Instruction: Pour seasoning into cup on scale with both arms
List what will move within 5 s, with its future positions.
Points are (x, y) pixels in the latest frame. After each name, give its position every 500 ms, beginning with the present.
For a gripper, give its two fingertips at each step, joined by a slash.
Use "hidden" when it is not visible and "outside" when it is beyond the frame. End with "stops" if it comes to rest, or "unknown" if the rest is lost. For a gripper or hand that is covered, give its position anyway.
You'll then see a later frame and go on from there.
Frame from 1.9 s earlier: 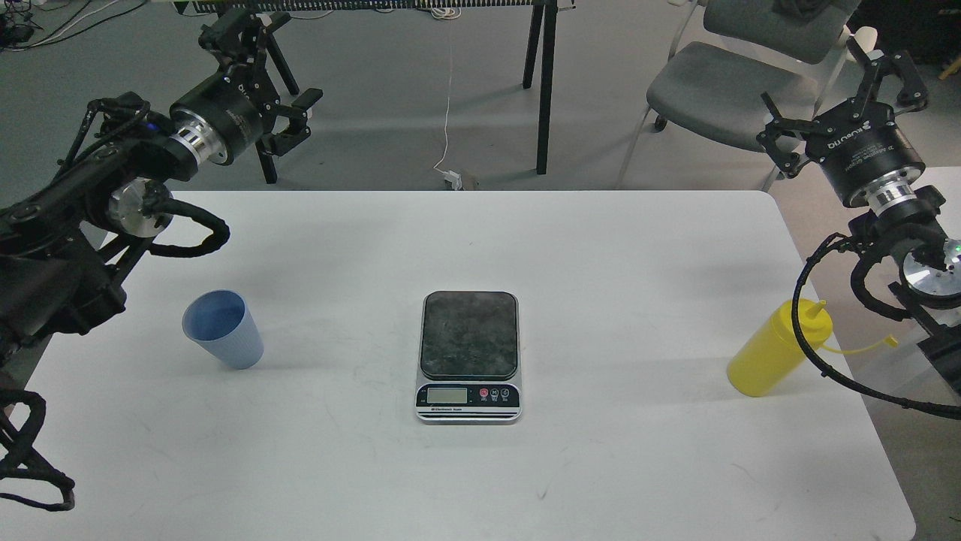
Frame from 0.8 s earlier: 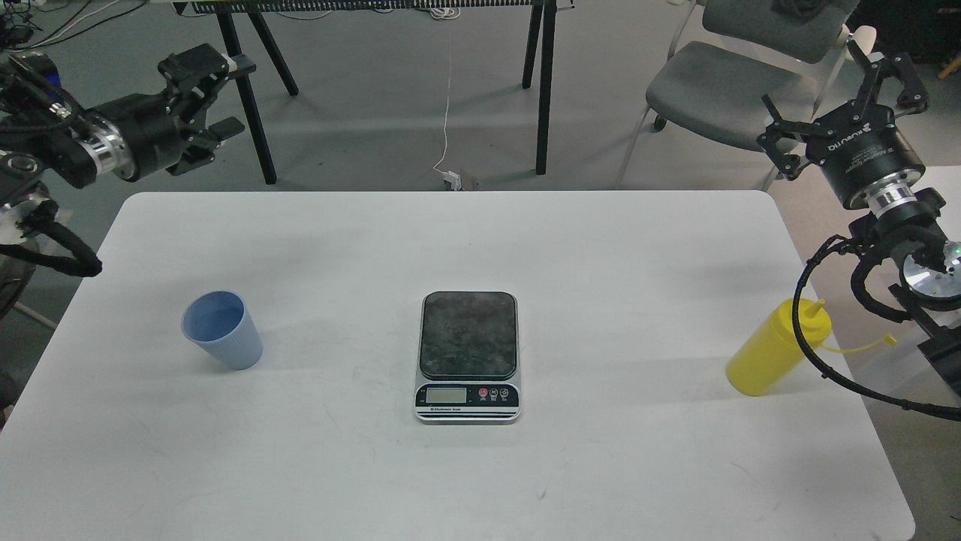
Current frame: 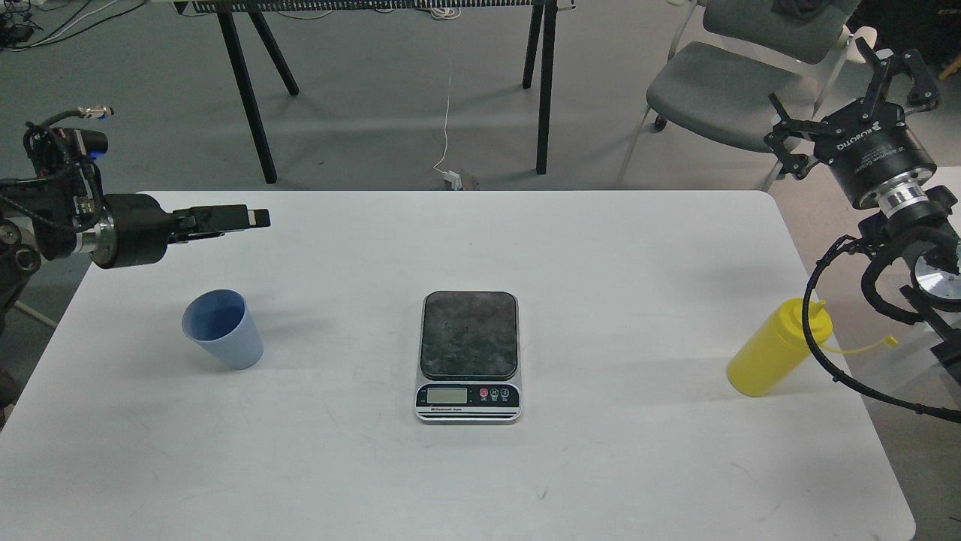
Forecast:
blue plastic cup: (222, 329) (222, 329) (222, 330) (221, 331) (221, 332) (215, 330) (210, 316) (257, 240) (377, 251) (456, 278) (452, 293)
robot's left gripper: (270, 221)/(228, 229) (237, 262)/(190, 261) (210, 294)/(160, 292) (216, 309)/(167, 308) (221, 328)/(187, 325) (197, 341)/(197, 341) (196, 326)/(196, 326) (249, 249)/(249, 249) (402, 213)/(402, 213) (467, 277)/(467, 276) (448, 285)/(447, 283)
robot's right gripper: (862, 41)/(780, 90) (862, 41)/(781, 91) (863, 41)/(782, 90) (862, 41)/(781, 90) (862, 40)/(781, 90) (862, 40)/(780, 90) (861, 40)/(780, 90) (863, 39)/(782, 89) (885, 30)/(800, 81) (904, 30)/(817, 80) (902, 32)/(815, 82)

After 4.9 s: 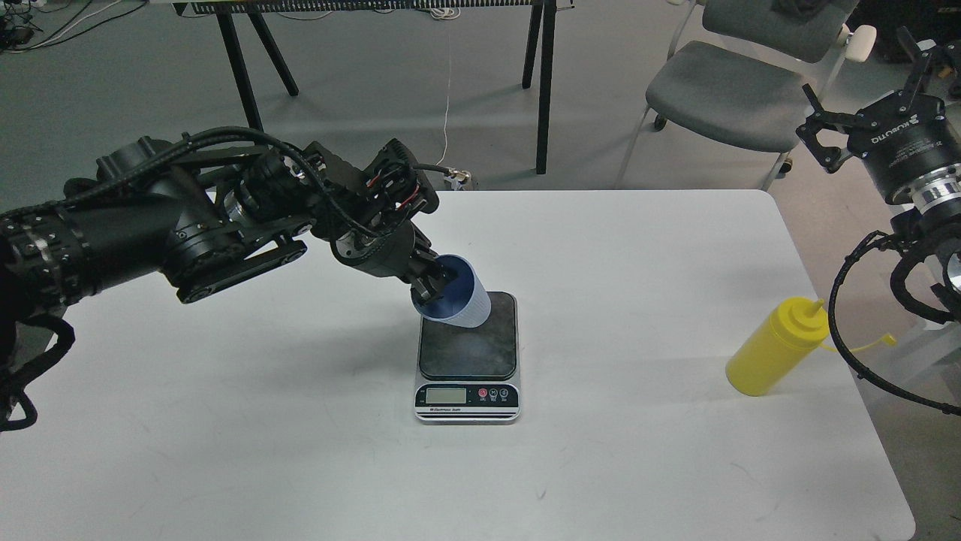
blue plastic cup: (451, 292) (458, 302) (460, 305) (467, 308) (470, 308) (480, 306) (490, 303) stops
robot's left gripper: (452, 282)/(452, 281) (458, 294)/(457, 293) (465, 302)/(464, 300) (465, 299)/(464, 297) (471, 300)/(469, 296) (475, 303)/(470, 292) (479, 299)/(472, 286) (491, 282)/(476, 257) (538, 81)/(495, 67) outside outside/(249, 35)
robot's right gripper: (902, 31)/(815, 81) (895, 35)/(809, 85) (895, 41)/(810, 90) (894, 41)/(809, 90) (896, 41)/(810, 90) (894, 42)/(809, 91) (894, 41)/(809, 90) (895, 41)/(810, 90) (907, 35)/(820, 85) outside/(874, 79) outside/(959, 196)

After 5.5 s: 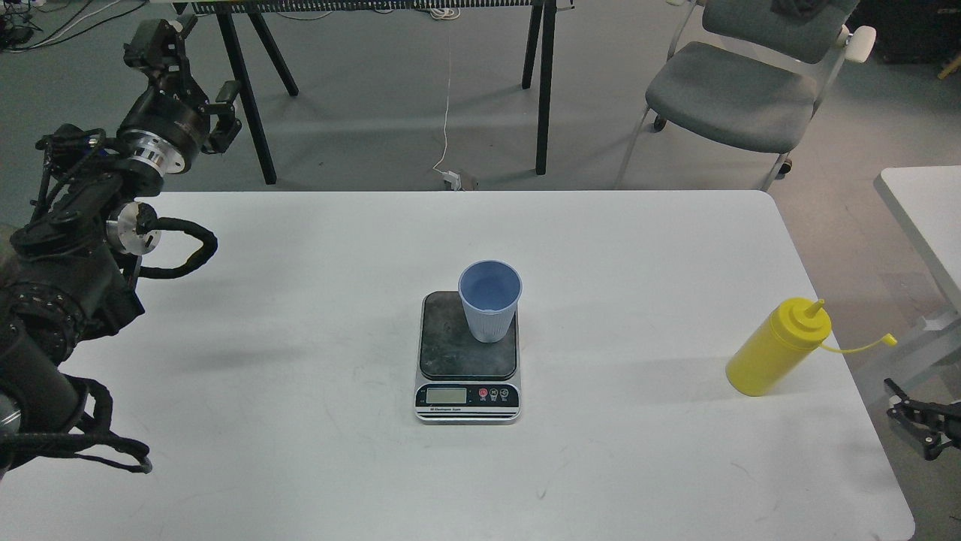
yellow squeeze bottle: (779, 347) (779, 347) (777, 346) (771, 343) (768, 340) (769, 337) (772, 331) (780, 300) (731, 201) (609, 145) (547, 146)
robot's right gripper: outside/(907, 374) (872, 374)/(807, 396) (857, 363)/(789, 383) (830, 344)/(763, 365) (803, 328)/(736, 348) (816, 316)/(748, 338) (801, 320)/(758, 334) (798, 320)/(758, 333) (762, 167)/(730, 199) (587, 119)/(592, 150) (516, 178)/(540, 184)

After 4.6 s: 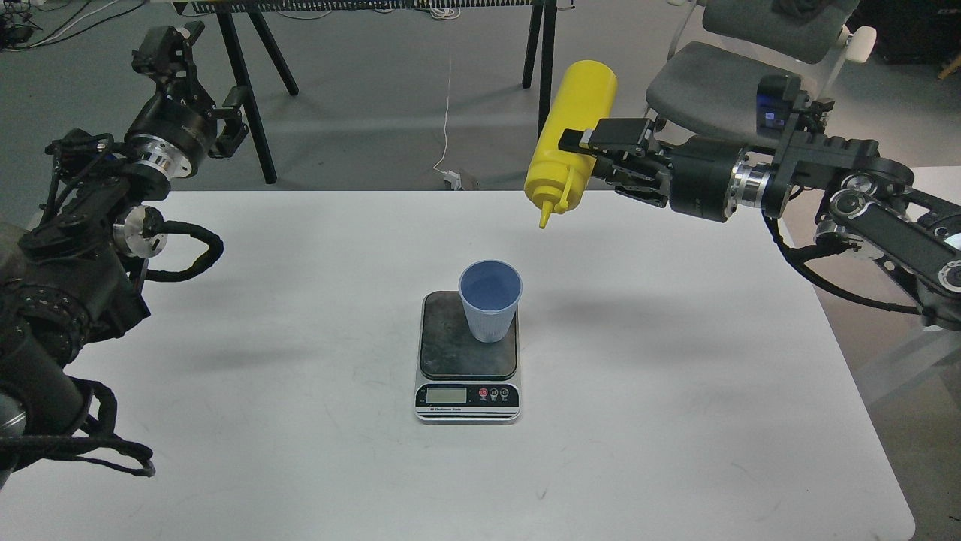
yellow squeeze bottle: (571, 138) (537, 149) (504, 160) (472, 168) (460, 168) (453, 171) (511, 106) (646, 50) (788, 99) (849, 202) (834, 266)
robot's left gripper: (203, 27)/(243, 87) (210, 29)/(249, 88) (211, 29)/(251, 88) (219, 30)/(258, 89) (223, 32)/(261, 91) (223, 31)/(262, 90) (221, 30)/(260, 89) (230, 24)/(268, 84) (231, 29)/(269, 88) (246, 36)/(282, 95) (244, 45)/(279, 103)
robot's right gripper: (562, 139)/(577, 161) (505, 177)/(530, 177) (492, 184)/(518, 171) (478, 200)/(501, 177) (458, 203)/(481, 178) (459, 206)/(481, 180) (478, 161)/(504, 149) (649, 14)/(636, 59) (837, 84)/(789, 106) (885, 226)/(840, 225) (861, 286)/(820, 278)

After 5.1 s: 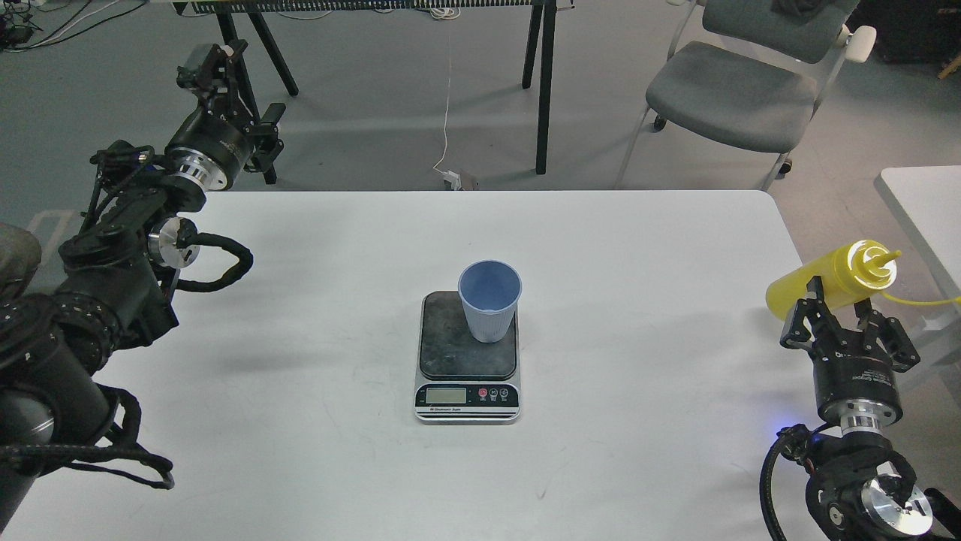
yellow squeeze bottle: (830, 281) (814, 295) (798, 309) (786, 322) (774, 319) (767, 308) stops
robot's left gripper: (247, 46)/(282, 104) (248, 51)/(283, 108) (249, 54)/(283, 111) (259, 59)/(292, 116) (259, 57)/(293, 114) (259, 58)/(292, 115) (256, 56)/(290, 113) (256, 58)/(290, 114) (247, 48)/(282, 106) (223, 49)/(259, 107) (224, 42)/(261, 100)
robot's right gripper: (863, 289)/(823, 280) (850, 303)/(812, 292) (828, 316)/(790, 306) (813, 332)/(776, 323) (818, 341)/(751, 325) (811, 341)/(744, 326) (878, 338)/(800, 342) outside/(940, 258) outside/(931, 176) (947, 69)/(884, 132) (892, 61)/(825, 121)

